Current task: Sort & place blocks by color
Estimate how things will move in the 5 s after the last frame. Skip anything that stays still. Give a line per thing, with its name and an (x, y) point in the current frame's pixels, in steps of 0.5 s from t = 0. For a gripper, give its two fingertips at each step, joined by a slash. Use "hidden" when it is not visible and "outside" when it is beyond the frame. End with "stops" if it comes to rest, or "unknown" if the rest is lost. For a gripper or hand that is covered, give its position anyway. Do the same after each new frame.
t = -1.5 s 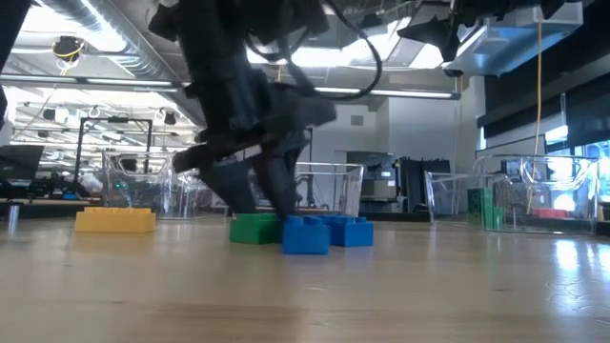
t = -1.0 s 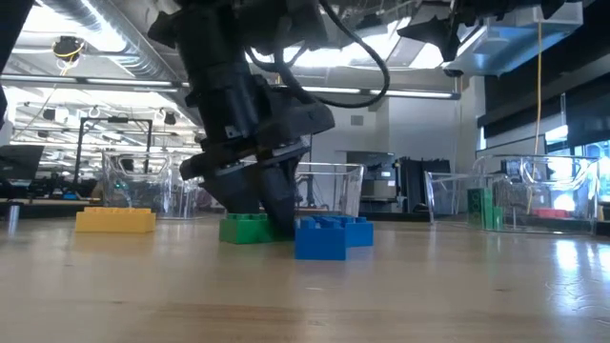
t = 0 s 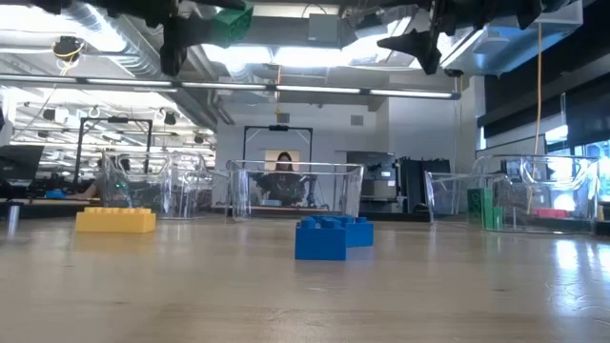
green block: (232, 27) (235, 16) (238, 5) (261, 2) hidden hidden hidden hidden (432, 50) (474, 94) (509, 143)
robot's left gripper: (244, 31)/(246, 11) (250, 23)/(252, 4) (252, 1)/outside outside outside outside outside outside (286, 1)/outside outside outside
robot's right gripper: (378, 7)/(377, 44) (368, 4)/(365, 45) outside/(362, 35) outside/(361, 17) outside/(325, 4) outside/(318, 7) outside/(319, 12) outside (402, 35)/(405, 50) (476, 104)/(483, 111) (509, 149)/(519, 152)

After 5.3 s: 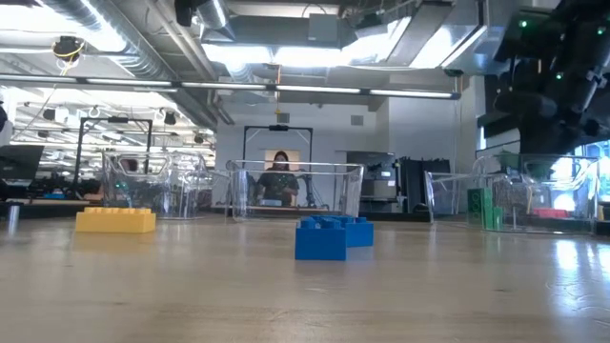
green block: (527, 172) (520, 189) (514, 205) (507, 221) stops
robot's left gripper: outside outside outside outside (230, 8)/outside outside outside outside outside outside outside
robot's right gripper: (524, 173)/(535, 175) (520, 177)/(540, 182) (454, 118)/(476, 134) outside/(399, 31) outside outside/(387, 1) outside/(388, 19) outside/(388, 23) stops

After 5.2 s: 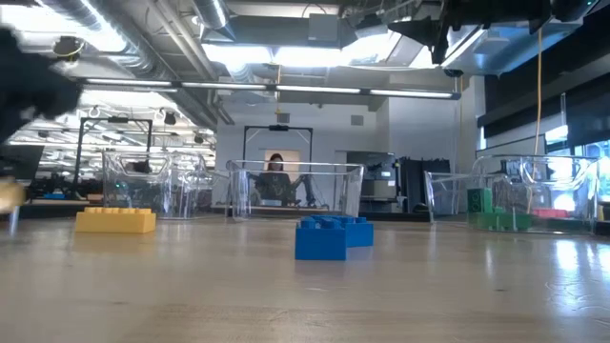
yellow block: (3, 196) (175, 43) (289, 4) (290, 6) (227, 90) (170, 173) (171, 188) (183, 192) (203, 207) stops
robot's left gripper: outside (217, 26)/(223, 10) outside (299, 3)/outside (220, 99)/(226, 97) (170, 189)/(177, 190) (167, 193)/(176, 196) (181, 174)/(194, 175) (194, 167)/(212, 164) (225, 92)/(239, 80) (229, 30)/outside
robot's right gripper: outside/(388, 27) outside/(379, 22) outside/(342, 37) outside/(345, 28) outside/(345, 32) stops

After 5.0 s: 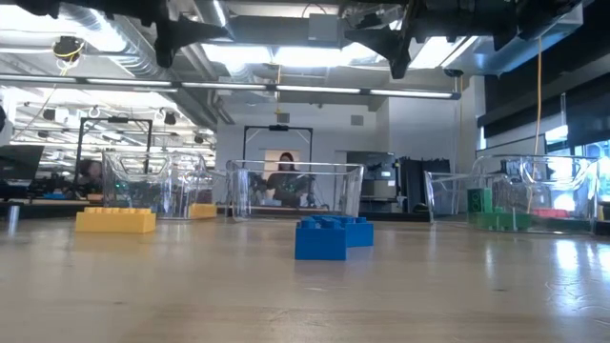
yellow block: (115, 221) (115, 221) (115, 221) (115, 221) (115, 221) (115, 221) (123, 190) (172, 90) (201, 33) (201, 29) (202, 26)
robot's left gripper: (229, 30)/outside (230, 41)/(230, 13) (158, 138)/(147, 131) (138, 193)/(115, 199) (132, 215)/(107, 220) (117, 232)/(91, 236) (109, 220)/(98, 219) (191, 94)/(192, 83) (208, 42)/(209, 26) (208, 42)/(209, 27) (210, 37)/(210, 22)

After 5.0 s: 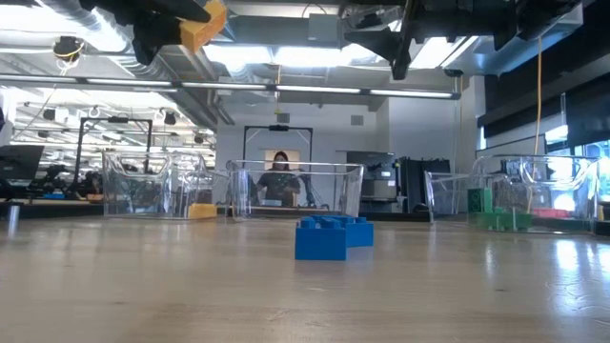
yellow block: (202, 26) (203, 24) (200, 16) (197, 10) (197, 10) (197, 10) (205, 49) (193, 125) (171, 169) (168, 189) (165, 199)
robot's left gripper: (210, 37)/(210, 22) (210, 36)/(211, 20) (206, 21)/(205, 5) (205, 20)/(205, 4) (205, 20)/(205, 4) (205, 19)/(204, 2) (216, 57)/(220, 47) (189, 134)/(196, 131) (167, 177)/(177, 177) (162, 193)/(174, 193) (154, 203)/(170, 204)

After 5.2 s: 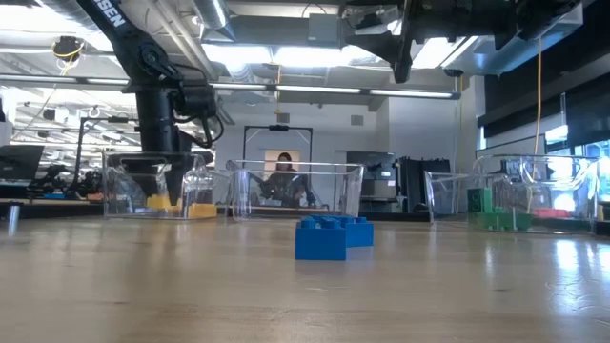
robot's left gripper: (157, 203)/(173, 203) (155, 203)/(176, 203) (161, 202)/(183, 200) (193, 165)/(213, 163) (228, 89)/(243, 79) outside outside stops
robot's right gripper: (346, 4)/(345, 40) (346, 3)/(345, 40) (346, 3)/(345, 40) (346, 3)/(345, 40) (346, 3)/(345, 40) (346, 3)/(345, 39) (346, 1)/(345, 38) (346, 1)/(345, 38) outside/(344, 23) outside/(391, 30) outside

